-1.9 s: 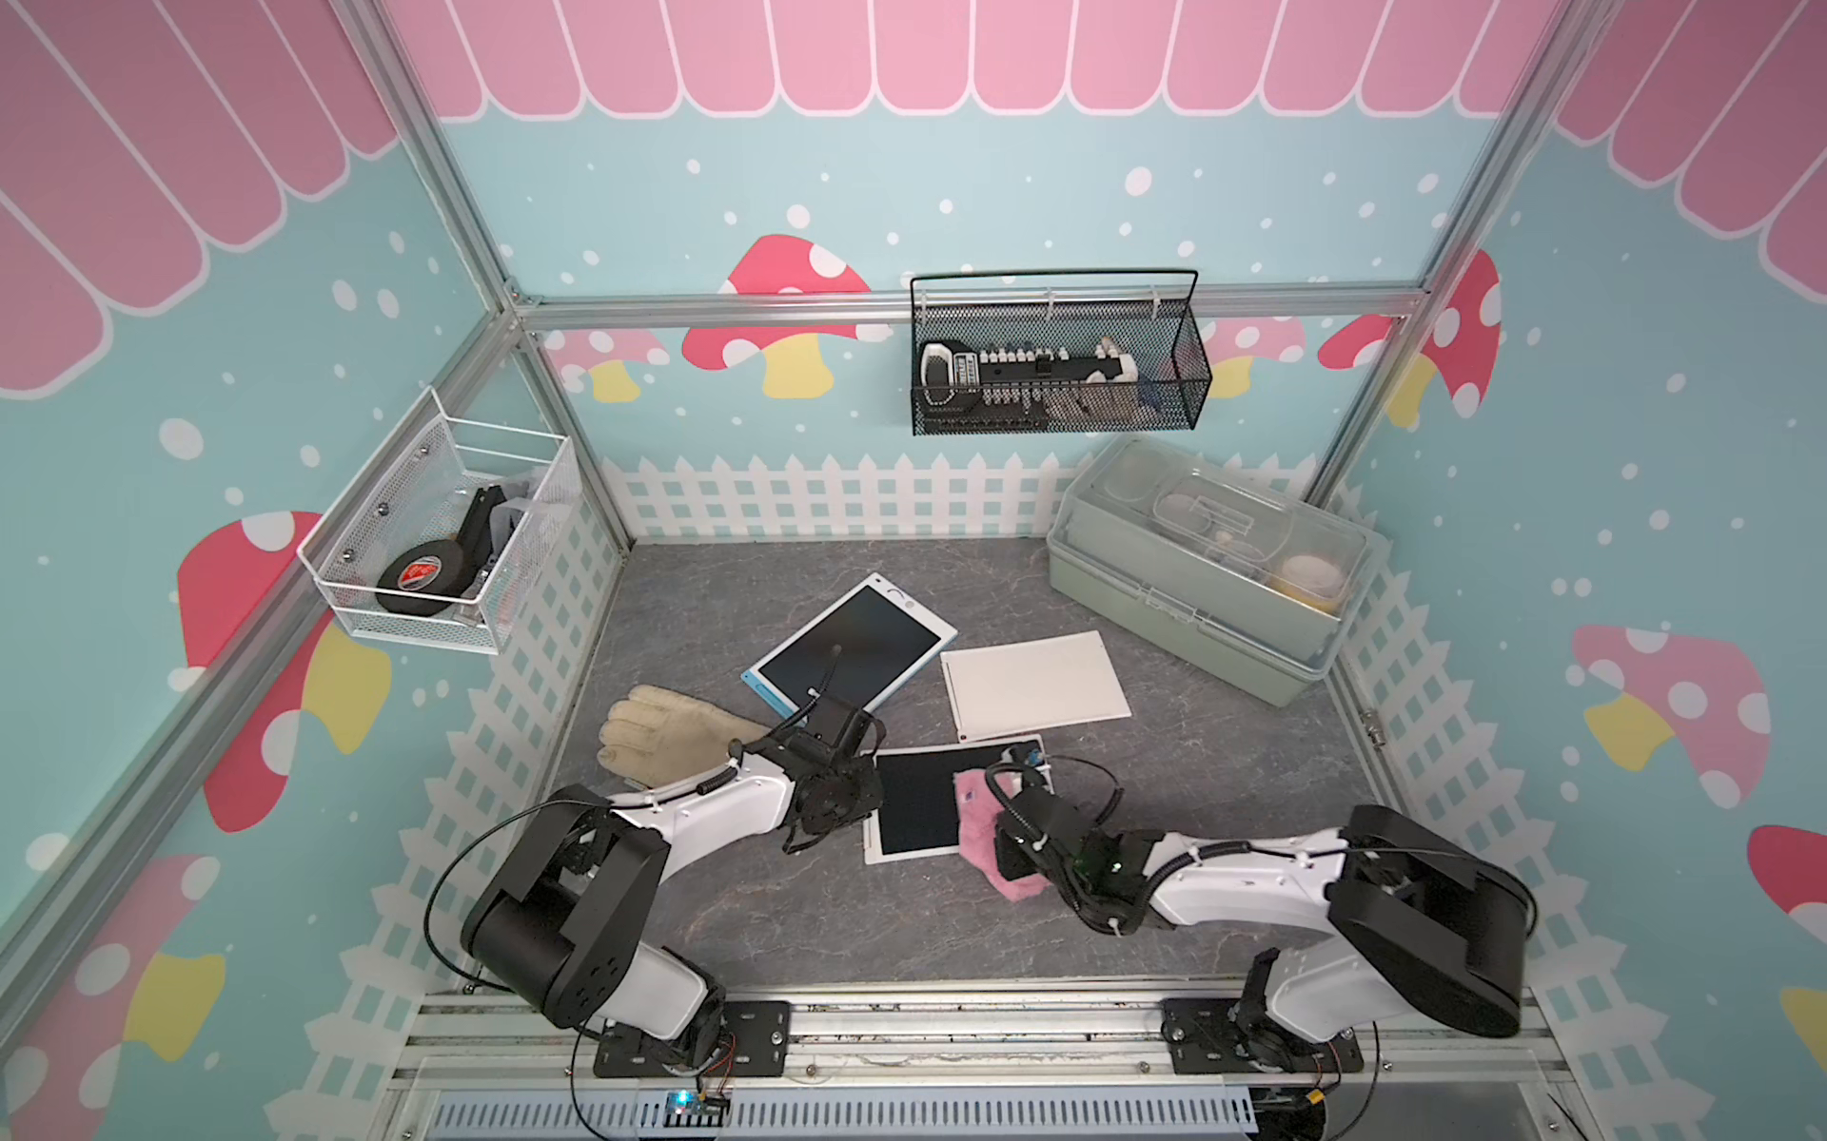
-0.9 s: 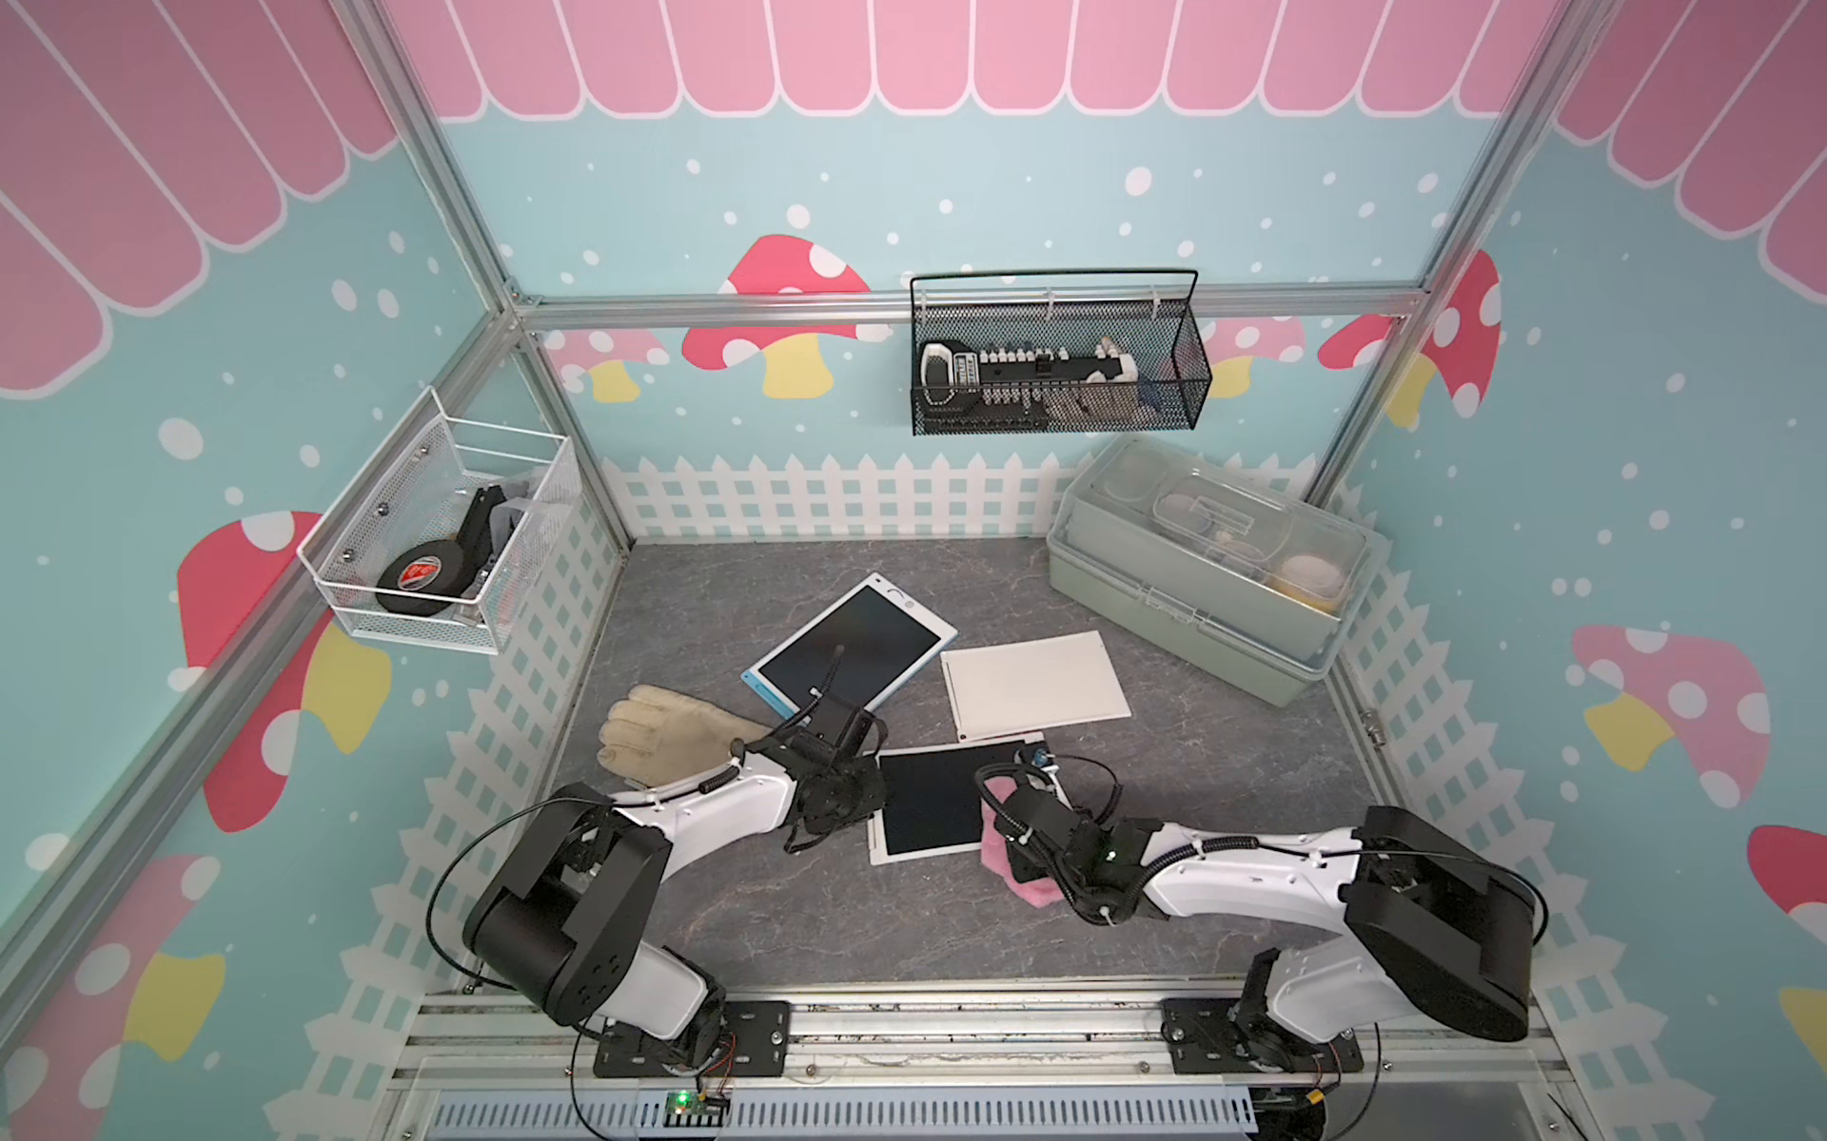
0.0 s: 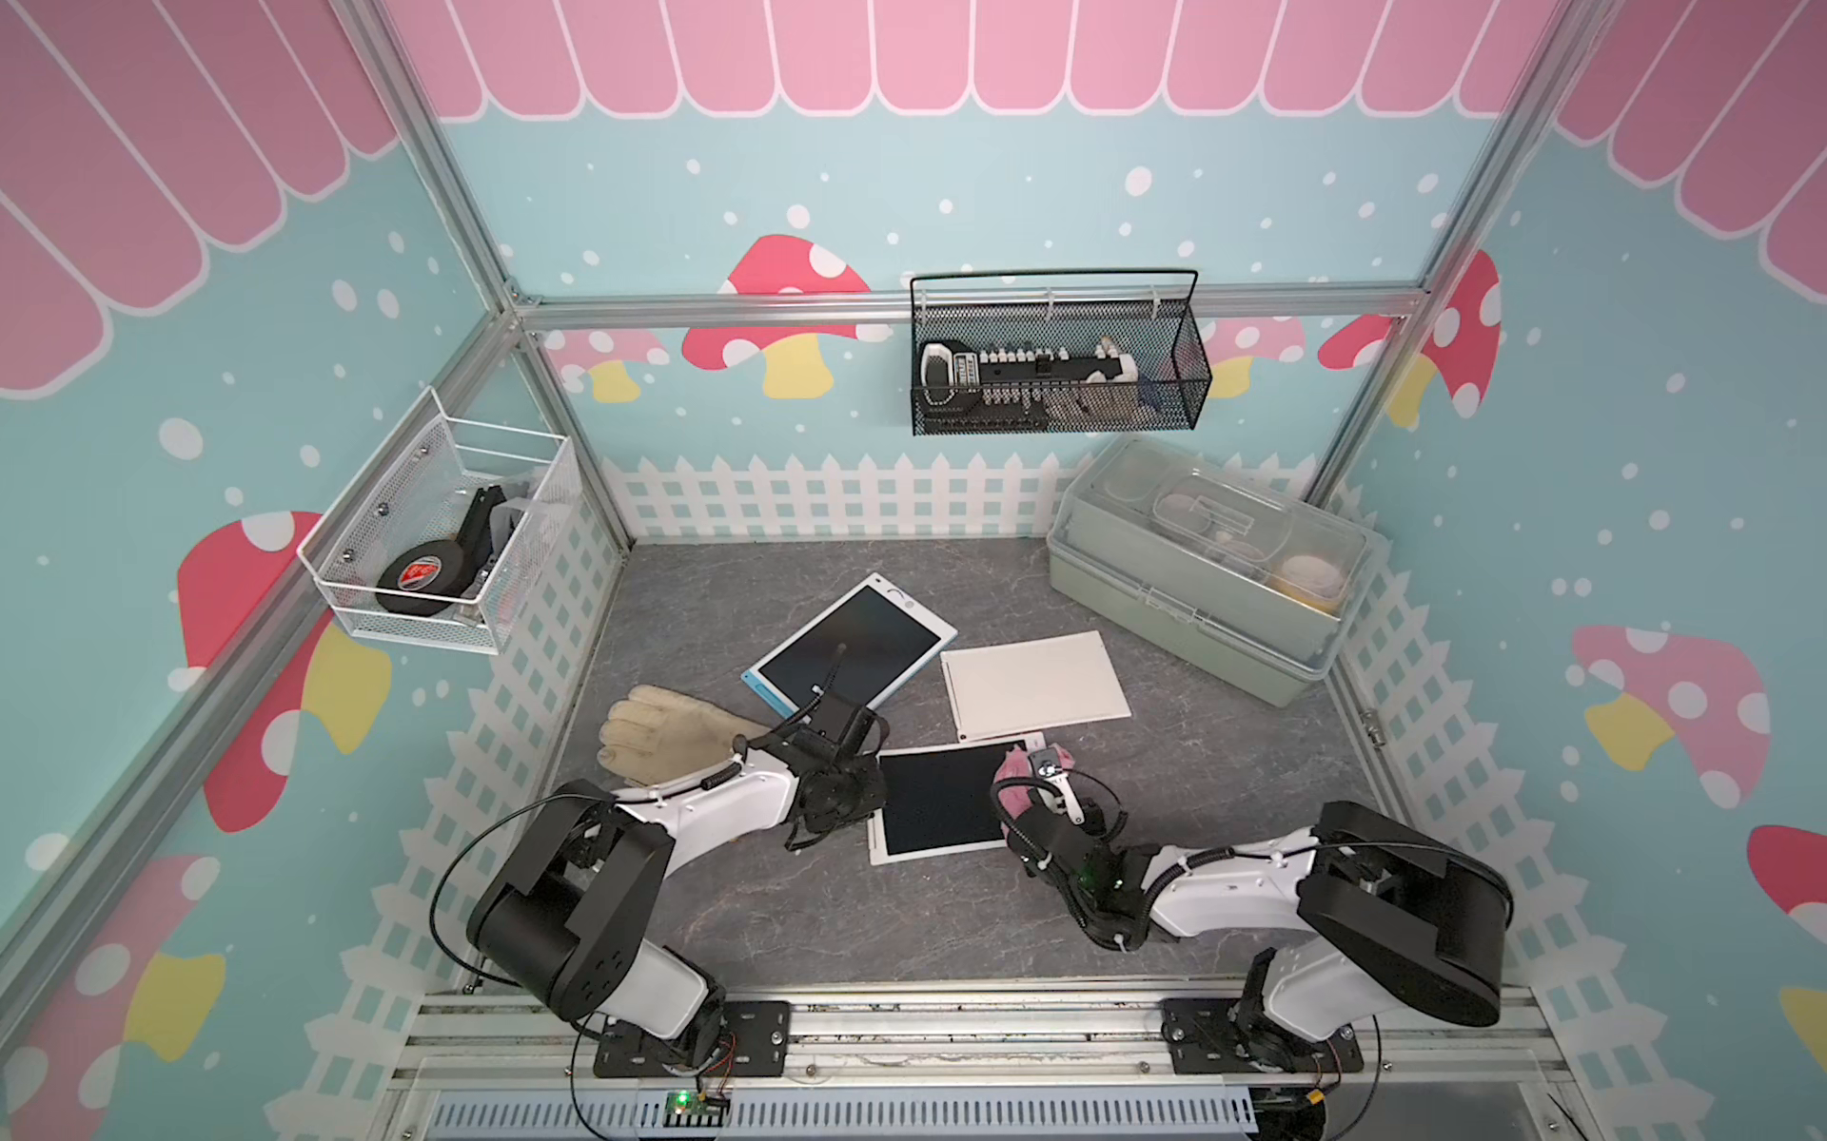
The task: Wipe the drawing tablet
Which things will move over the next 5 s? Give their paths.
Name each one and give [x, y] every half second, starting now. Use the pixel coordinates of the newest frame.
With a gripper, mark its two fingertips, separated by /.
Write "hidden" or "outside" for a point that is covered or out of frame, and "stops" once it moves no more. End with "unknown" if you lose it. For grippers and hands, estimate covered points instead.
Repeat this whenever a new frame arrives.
pink cloth: [1025, 790] [1045, 810] [987, 813] [967, 812] [1034, 811] [1043, 817] [1064, 822] [1089, 815] [1083, 806] [1040, 819] [1043, 821]
robot's right gripper: [1040, 803]/[1042, 802] [1066, 814]/[1068, 814] [1031, 808]/[1033, 808] [942, 813]/[944, 812] [1053, 806]/[1054, 806] [1080, 816]/[1082, 817] [1092, 815]/[1094, 815] [1145, 782]/[1147, 782] [1071, 792]/[1073, 792] [1053, 794]/[1056, 794] [1052, 808]/[1054, 808]

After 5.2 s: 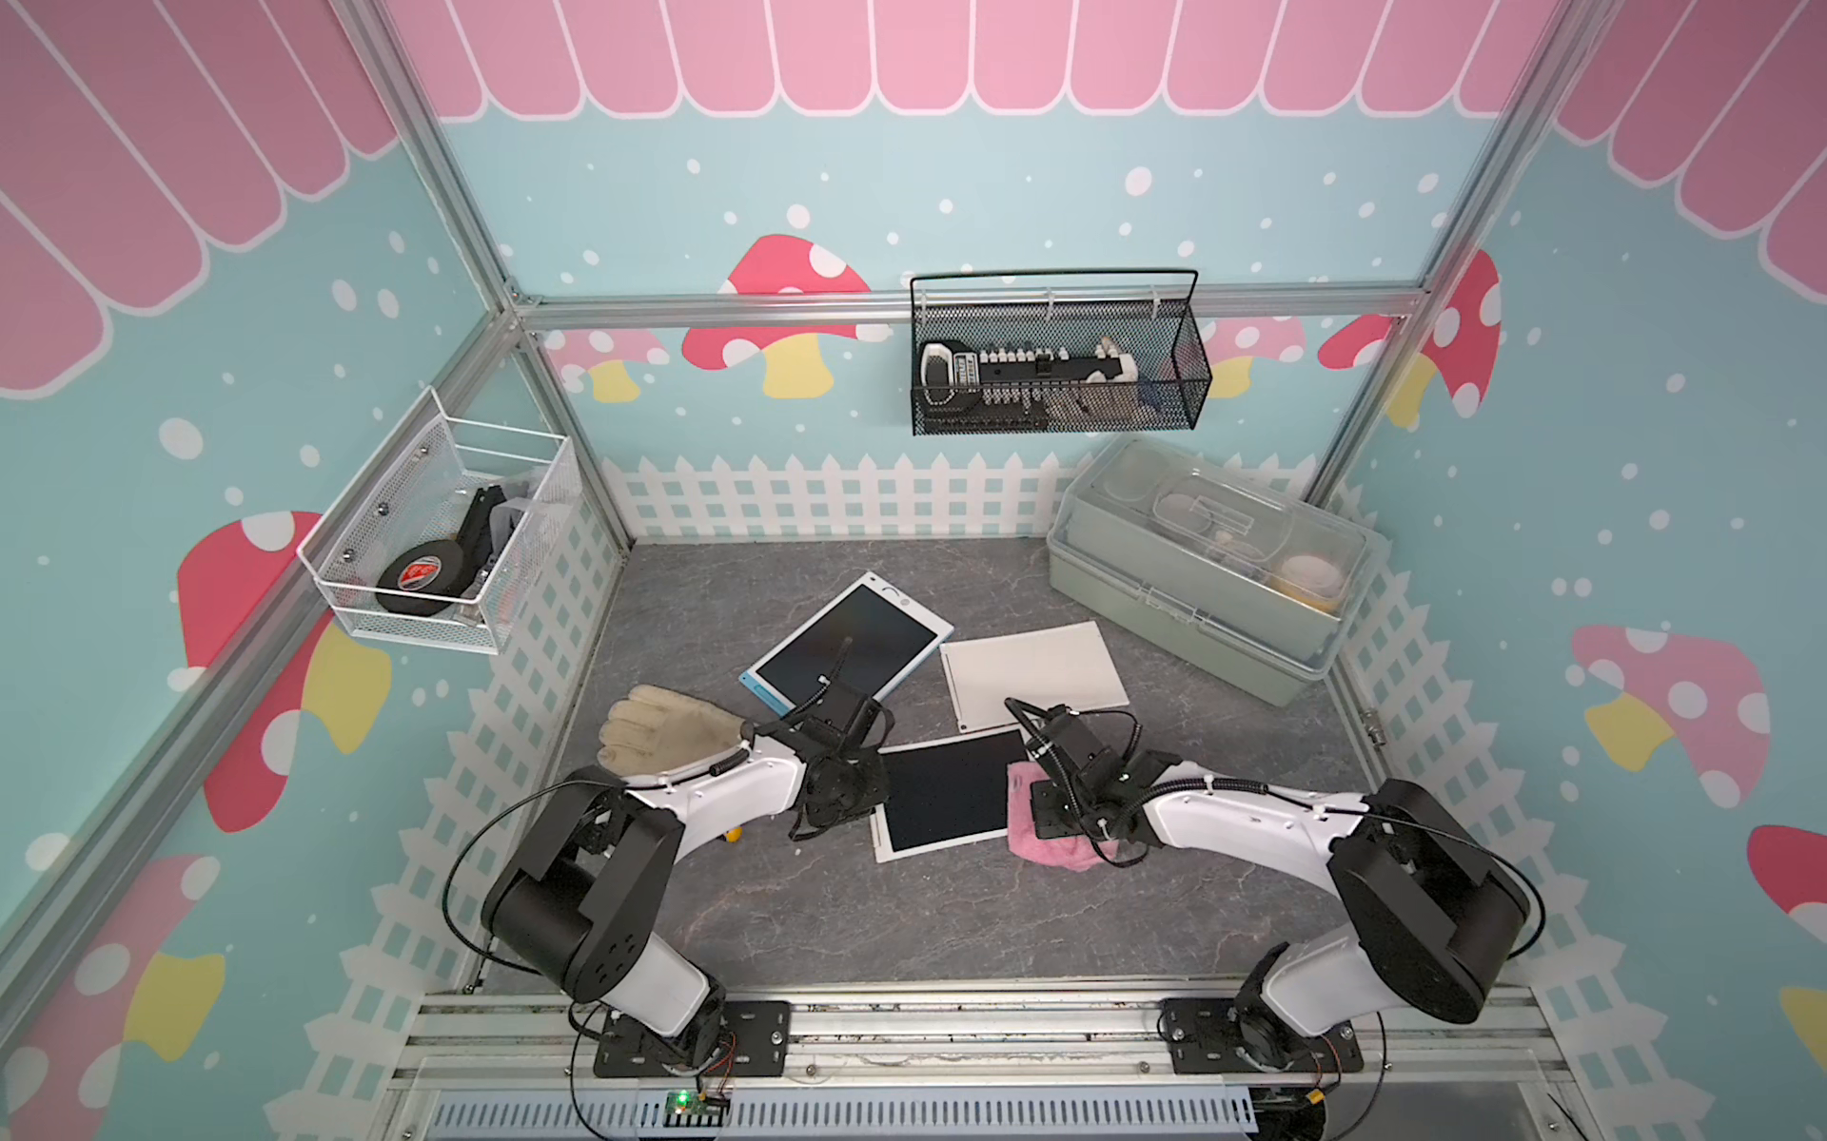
pink cloth: [1053, 819] [1078, 821] [1103, 823] [1092, 824] [1076, 824] [1101, 830] [1103, 831] [1085, 827] [1058, 823] [1066, 824] [1108, 834]
robot's right gripper: [1049, 808]/[1051, 808] [1050, 803]/[1053, 803] [1146, 810]/[1148, 810] [1062, 804]/[1065, 803] [1067, 808]/[1069, 808] [1118, 817]/[1120, 816] [1055, 805]/[1057, 804] [1080, 811]/[1082, 810] [1042, 788]/[1044, 787] [1062, 805]/[1064, 804] [1139, 813]/[1142, 813]

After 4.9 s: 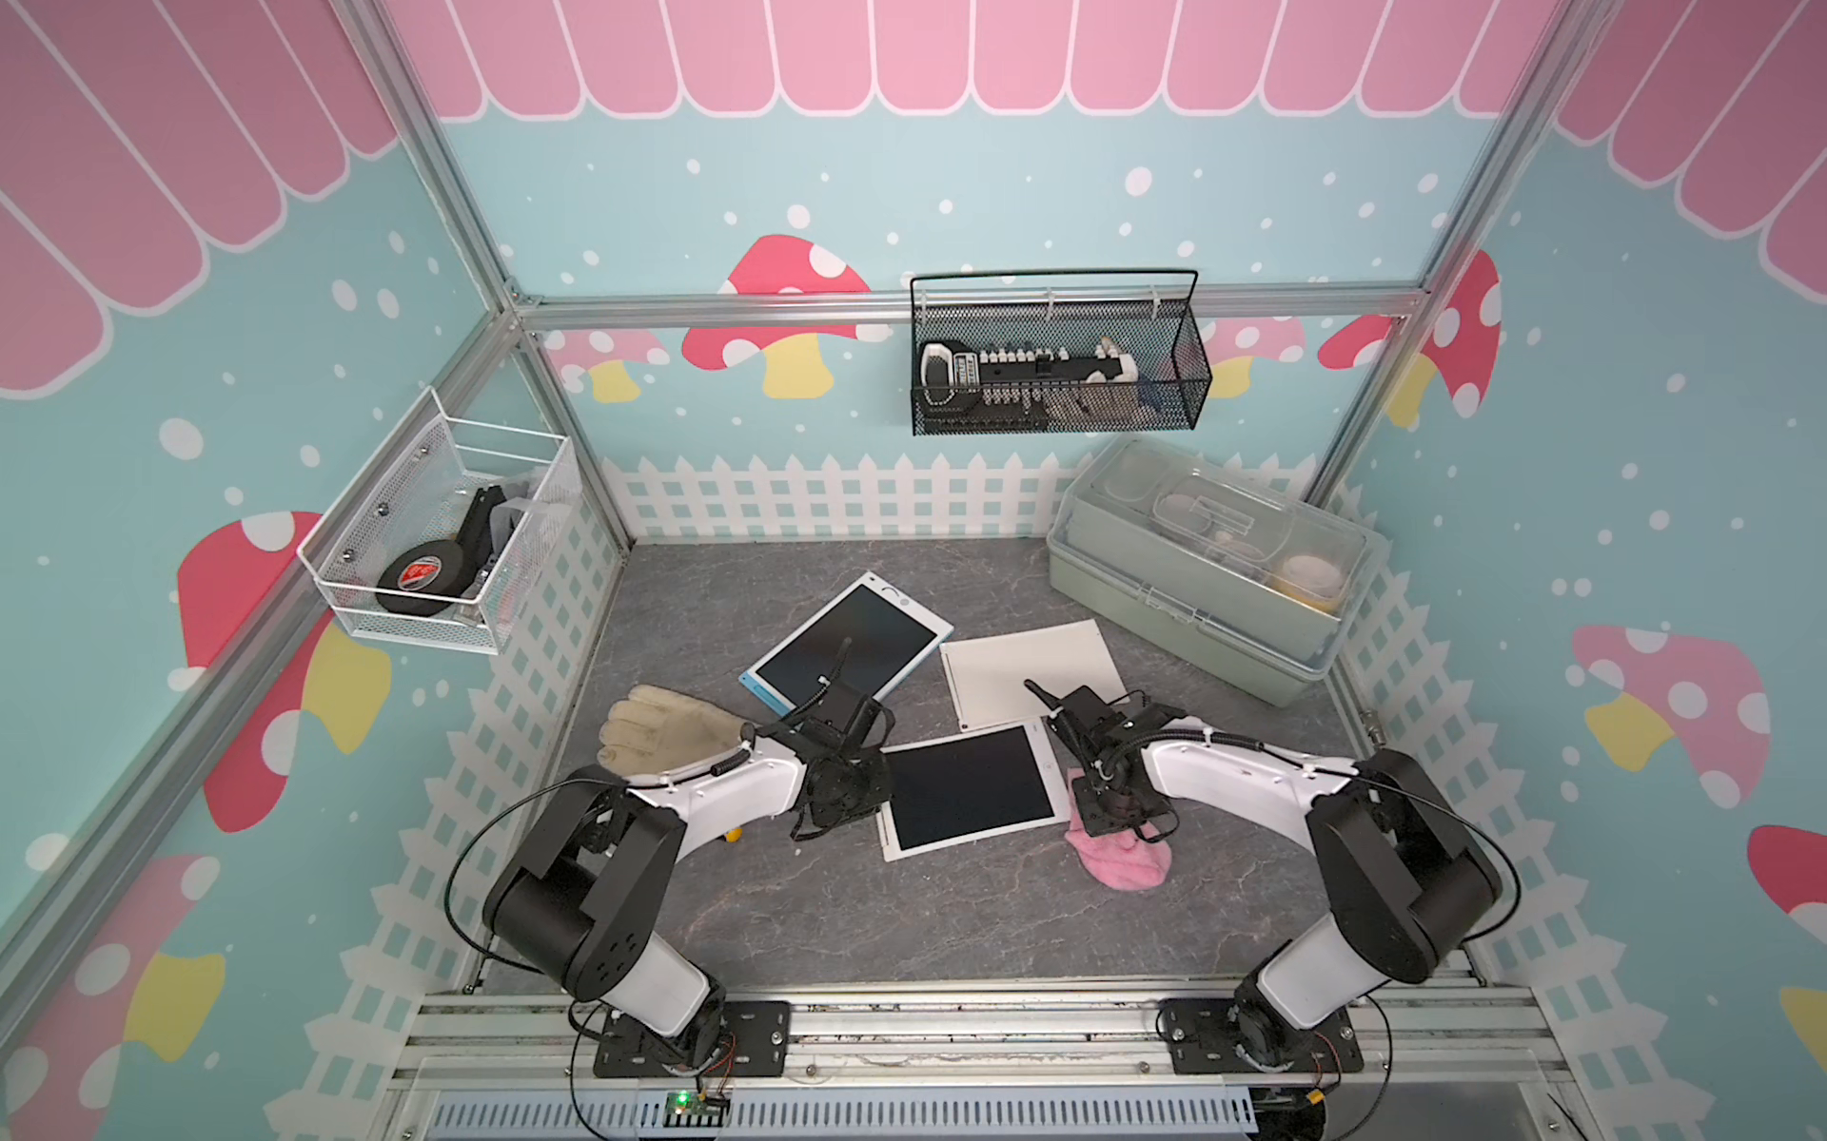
pink cloth: [1116, 836] [1076, 827] [1067, 828] [1066, 830] [1073, 827] [1059, 827] [1073, 827] [1153, 827] [1116, 825] [1080, 822] [1064, 824]
robot's right gripper: [1115, 815]/[1118, 814] [1069, 793]/[1071, 792] [1074, 808]/[1076, 807] [1059, 810]/[1061, 809] [1066, 805]/[1068, 804] [1049, 809]/[1051, 808] [1067, 810]/[1069, 809] [1151, 798]/[1153, 798] [1066, 795]/[1068, 794] [1050, 810]/[1052, 809] [1044, 812]/[1045, 811]

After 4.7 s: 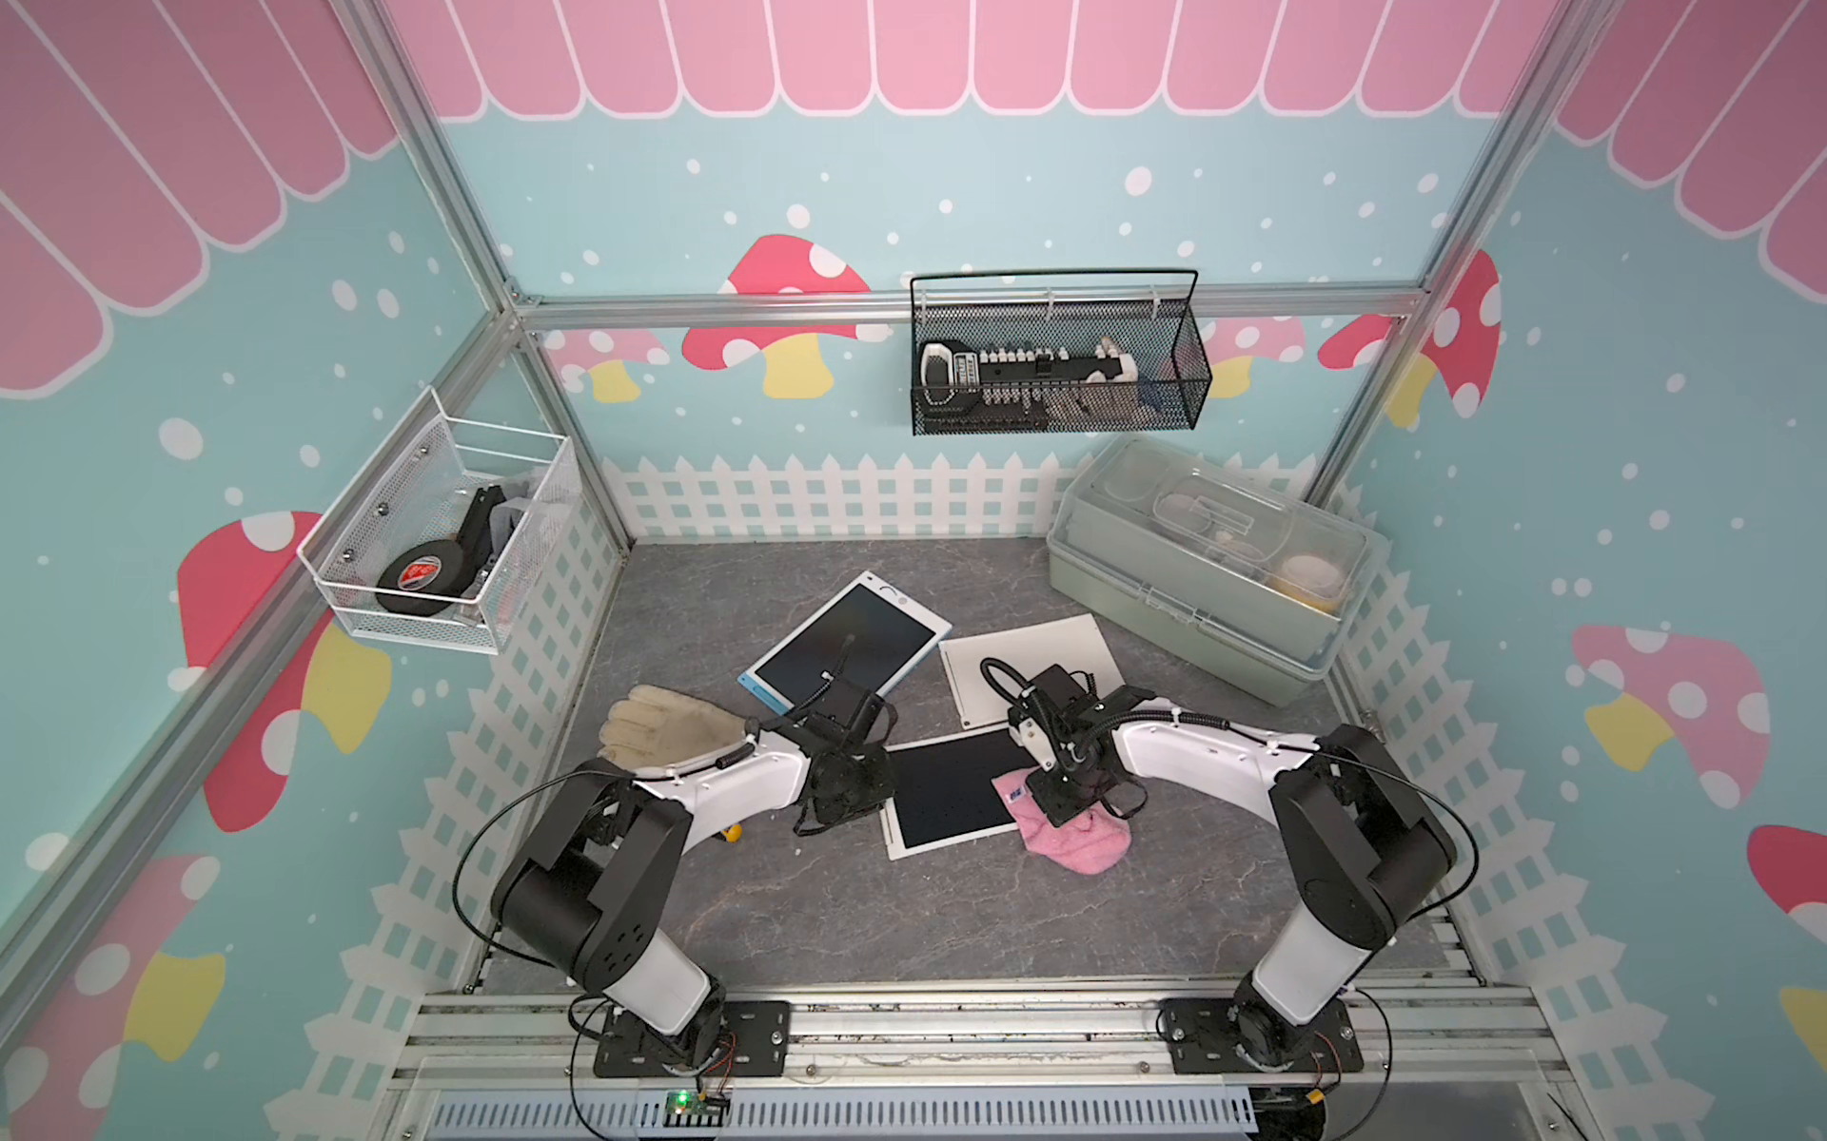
pink cloth: [1065, 822] [1063, 825] [1065, 824] [1073, 818] [1074, 819] [1068, 827] [1076, 836] [1070, 839] [1173, 796] [1039, 764] [949, 748]
robot's right gripper: [1054, 806]/[1056, 804] [1067, 801]/[1068, 800] [1061, 804]/[1062, 803] [1068, 797]/[1069, 796] [1060, 802]/[1062, 801] [1058, 810]/[1060, 810] [1067, 819]/[1069, 819] [1065, 819]/[1067, 818] [1172, 769]/[1174, 769] [1039, 746]/[1041, 746] [899, 749]/[901, 748]

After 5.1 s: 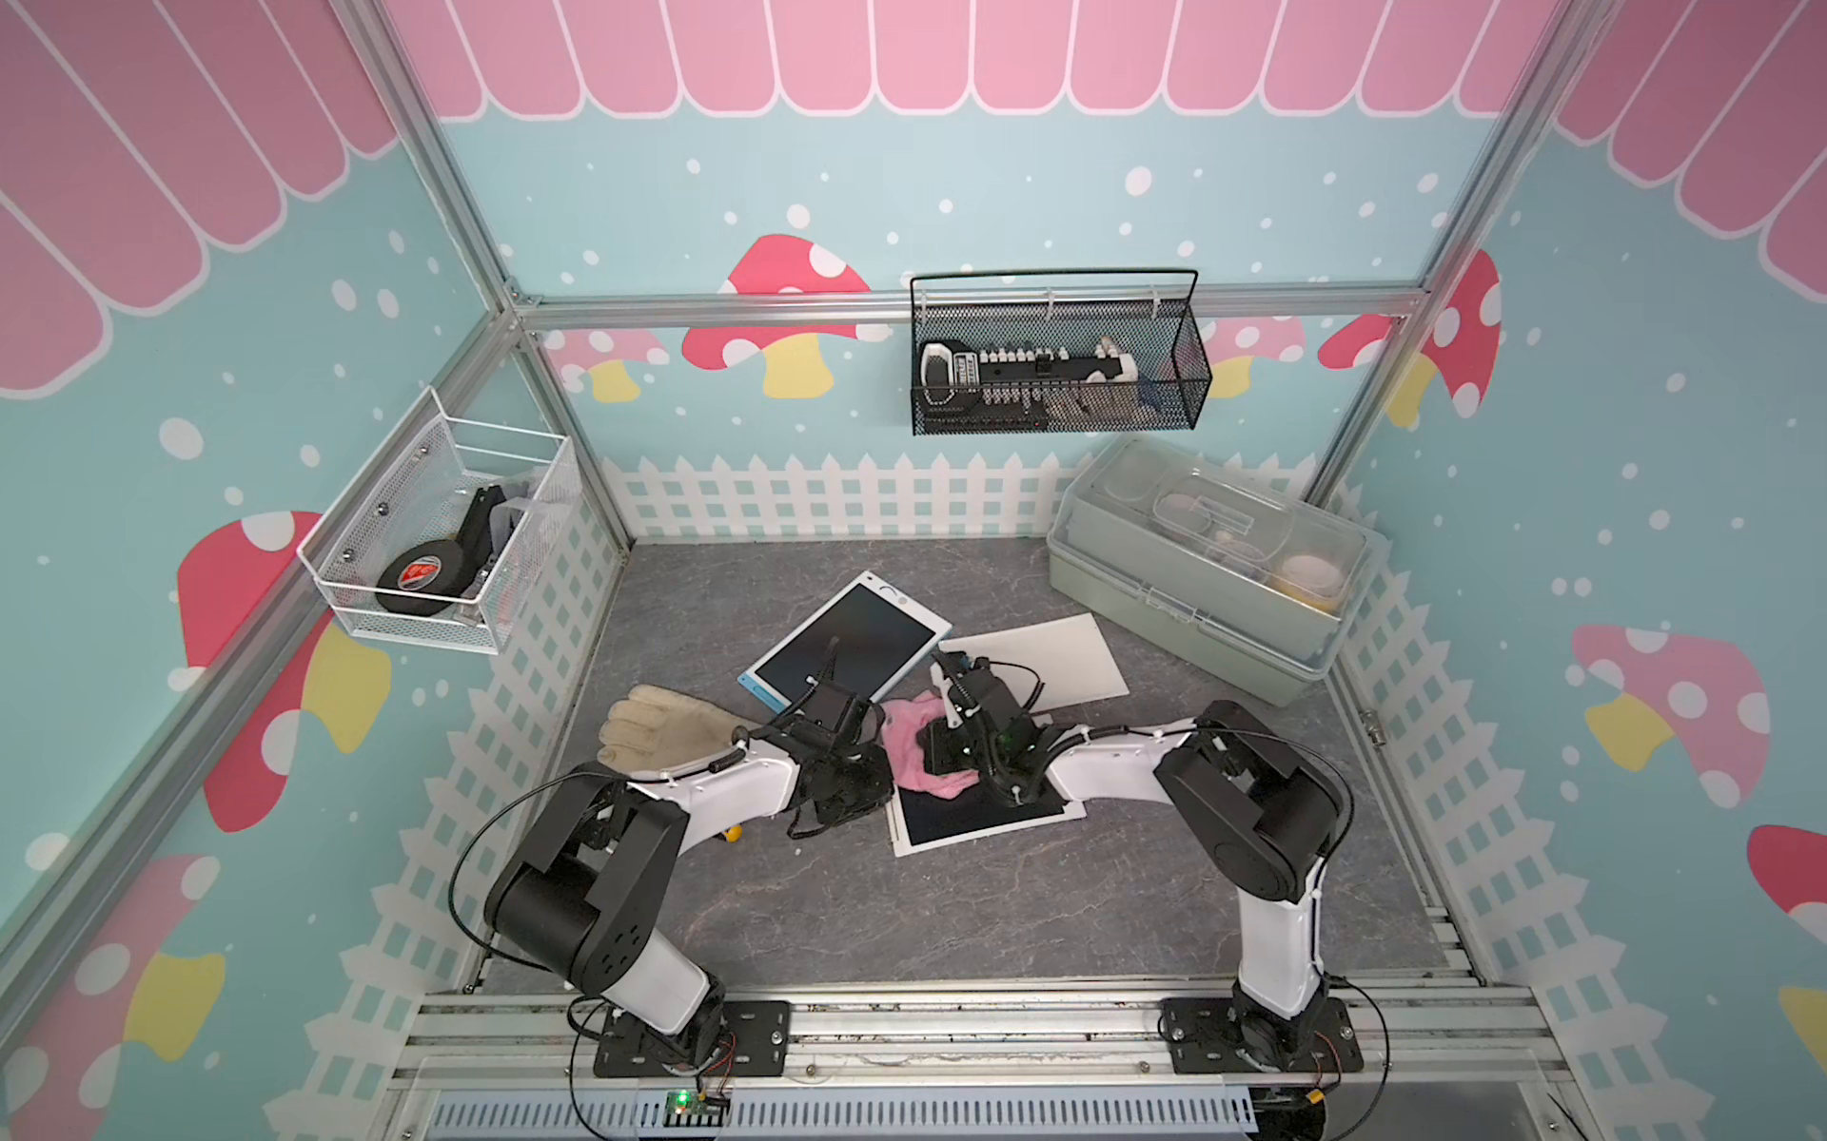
white drawing tablet: [979, 784] [979, 784] [979, 784] [978, 784] [977, 784] [976, 784] [974, 784] [979, 783] [975, 775] [979, 727] [973, 695]
pink cloth: [931, 745] [922, 762] [925, 799] [1026, 810] [1127, 821] [1188, 827] stops
robot's left gripper: [886, 799]/[887, 799] [886, 799]/[886, 798] [885, 799]/[886, 799] [885, 799]/[886, 798] [885, 798]/[885, 798] [858, 799]/[886, 784] [868, 796]/[895, 776] [879, 787]/[904, 767] [888, 779]/[911, 758] [865, 761]/[895, 732] [871, 665]/[889, 605]
robot's right gripper: [920, 736]/[922, 735] [906, 754]/[908, 754] [897, 792]/[899, 792] [883, 822]/[885, 821] [1125, 767]/[1128, 768] [1168, 751]/[1209, 763] [1062, 741]/[1103, 751] [1033, 746]/[1056, 760] [1024, 751]/[1035, 763] [1009, 737]/[1012, 738] [1008, 705]/[1011, 701]

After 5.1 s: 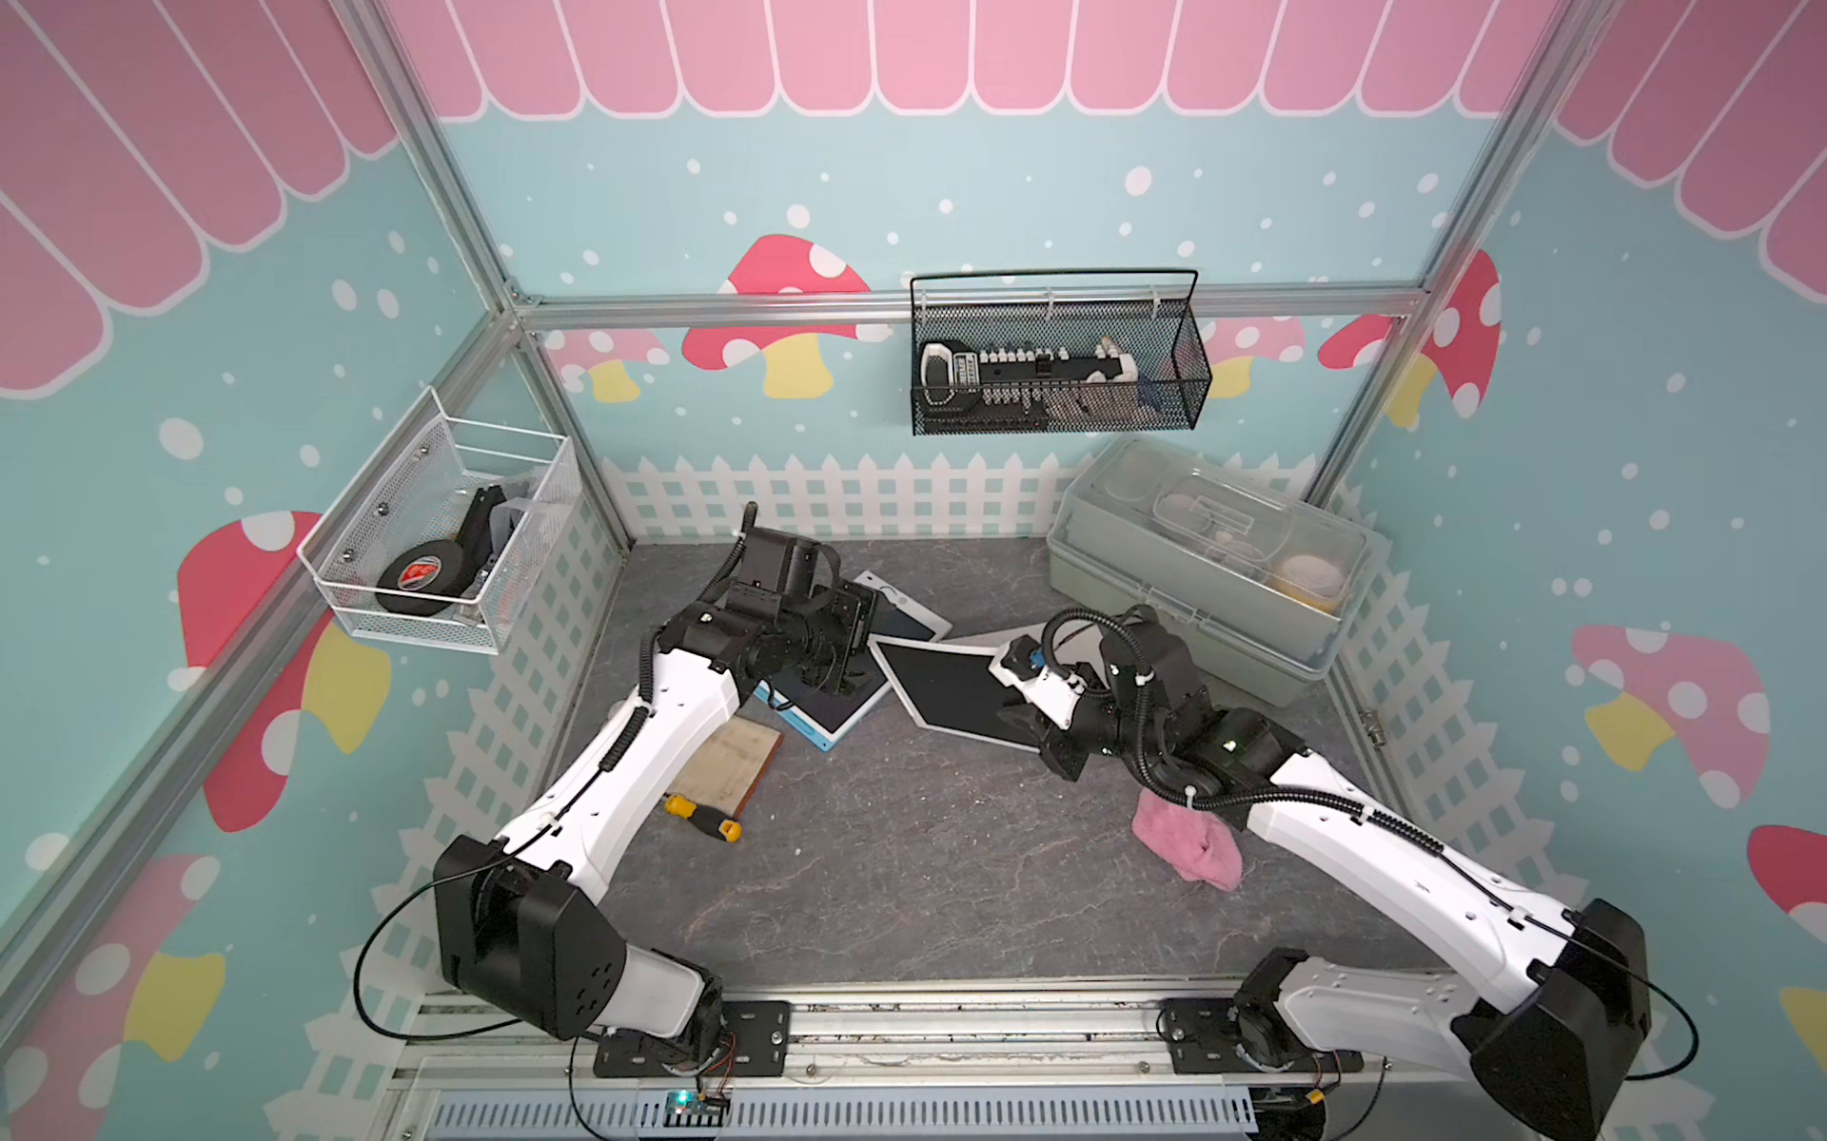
white drawing tablet: [971, 690] [969, 686] [963, 656] [962, 616] [966, 583] [1008, 585] [973, 744] [957, 806] stops
pink cloth: [1188, 824] [1188, 824] [1188, 824] [1188, 824] [1188, 824] [1188, 824] [1188, 824] [1188, 824] [1188, 828] [1171, 823] [1022, 730]
robot's left gripper: [876, 668]/[892, 607] [902, 679]/[911, 643] [910, 650]/[911, 649] [889, 542]/[889, 542] [904, 540]/[904, 539] [913, 597]/[913, 554] [829, 739]/[868, 701] [831, 806]/[874, 782] [834, 832]/[876, 811] [826, 834]/[859, 819] [842, 822]/[868, 810]
robot's right gripper: [1001, 711]/[1004, 706] [981, 715]/[982, 709] [975, 705]/[985, 675] [1061, 630]/[1129, 611] [1006, 580]/[1016, 609] [1032, 602]/[1033, 604] [1012, 780]/[1014, 781] [1008, 781]/[1027, 788] [1139, 741]/[1190, 749] [1166, 809]/[1169, 810] [1006, 725]/[1008, 724]

